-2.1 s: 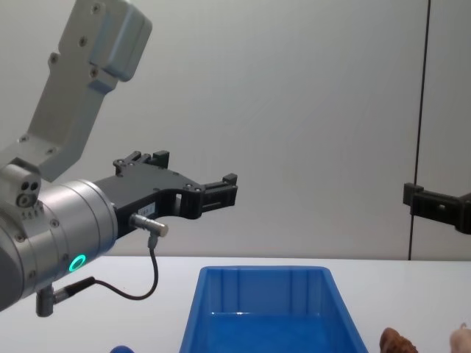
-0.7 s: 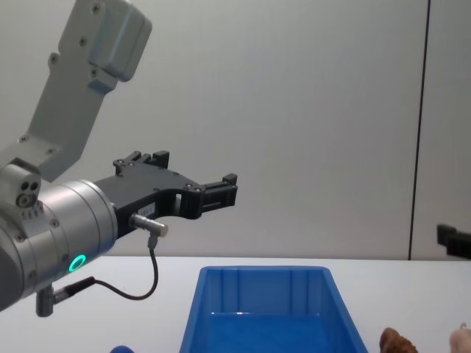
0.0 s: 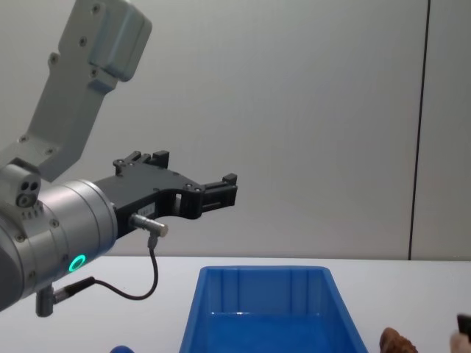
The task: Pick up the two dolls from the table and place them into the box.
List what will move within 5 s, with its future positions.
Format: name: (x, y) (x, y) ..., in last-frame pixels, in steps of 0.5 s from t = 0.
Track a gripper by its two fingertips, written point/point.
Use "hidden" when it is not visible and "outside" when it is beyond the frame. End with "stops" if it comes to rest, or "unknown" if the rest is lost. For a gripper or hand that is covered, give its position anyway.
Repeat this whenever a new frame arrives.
pink toy pig: (470, 349) (470, 349) (470, 349) (464, 335) (452, 303) (413, 244) (339, 250) (262, 347) (247, 348) stops
right gripper: (461, 324)/(470, 293) outside outside outside (454, 327)/(467, 312) (415, 265)/(438, 252) (349, 257)/(375, 242) (304, 291)/(340, 268) (325, 291)/(373, 262) (372, 310)/(424, 282) (392, 349)/(444, 318)

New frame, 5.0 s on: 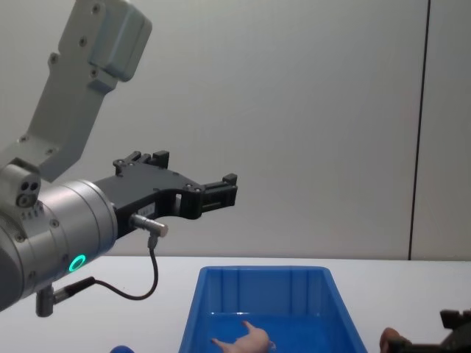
brown toy lion: (397, 350) (397, 350) (397, 342) (393, 321) (376, 246) (321, 280) (294, 352) stops
left gripper: (163, 157)/(232, 180) (163, 157)/(232, 180) (163, 157)/(232, 180) (163, 157)/(232, 180) (163, 157)/(232, 180) (163, 157)/(232, 180) (163, 157)/(232, 180) (163, 157)/(232, 180) (158, 166)/(225, 191) (133, 204)/(198, 230) (103, 257)/(165, 284)
right gripper: (392, 349)/(444, 318) (382, 352)/(433, 336) (385, 352)/(421, 336) (384, 335)/(407, 320) (366, 255)/(389, 242) (317, 251)/(346, 233) (311, 274)/(356, 247) (346, 285)/(395, 255) (376, 287)/(425, 259) (386, 289)/(435, 260) (390, 289)/(439, 260)

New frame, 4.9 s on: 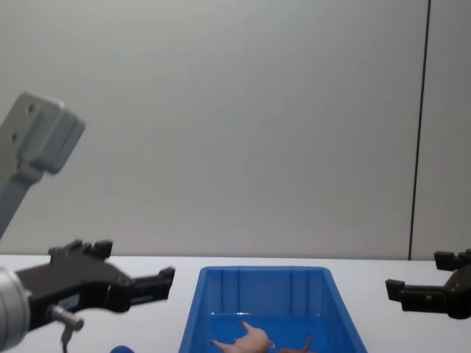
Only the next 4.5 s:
blue toy figure: (121, 352) (121, 352) (121, 352) (121, 352) (121, 352) (122, 352) (129, 342) (152, 304) (197, 253) (219, 326)
left gripper: (106, 246)/(169, 274) (89, 299)/(149, 326) (87, 322)/(147, 343) (86, 339)/(146, 352) (91, 341)/(147, 352) (100, 349)/(143, 352) (115, 340)/(142, 345) (140, 297)/(165, 313) (189, 217)/(216, 239) (227, 174)/(272, 211)

